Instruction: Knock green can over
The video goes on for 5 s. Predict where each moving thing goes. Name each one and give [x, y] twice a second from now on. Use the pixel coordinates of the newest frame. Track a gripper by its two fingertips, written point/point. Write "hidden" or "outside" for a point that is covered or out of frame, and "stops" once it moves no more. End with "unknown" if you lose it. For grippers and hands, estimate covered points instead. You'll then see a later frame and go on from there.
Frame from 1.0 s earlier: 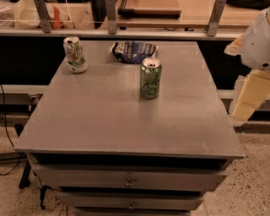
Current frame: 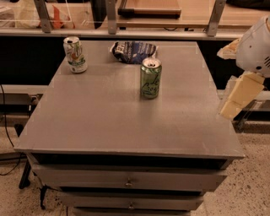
robot gripper with yellow fingers: [223, 118]/[218, 54] [204, 119]/[205, 62] [192, 120]/[195, 67] [179, 113]/[188, 62] [166, 106]/[181, 57] [154, 100]/[174, 54] [143, 95]/[167, 55] [140, 93]/[166, 57] [139, 94]/[165, 60] [138, 92]/[161, 63] [139, 84]/[154, 69]

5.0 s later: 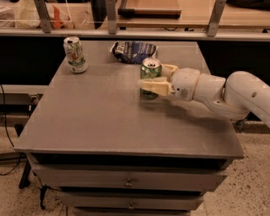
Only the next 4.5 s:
green soda can: [151, 78] [152, 78] [157, 71] [156, 63] [149, 62] [138, 65] [133, 71] [137, 79] [139, 84] [141, 86]
robot gripper with yellow fingers: [139, 84]/[154, 69] [141, 82]/[155, 68] [146, 77]/[160, 62] [147, 72]/[157, 51] [142, 74]/[147, 50] [134, 79]/[132, 55] [132, 86]/[125, 62] [139, 93]/[129, 70] [142, 98]/[131, 75] [144, 100]/[132, 77]

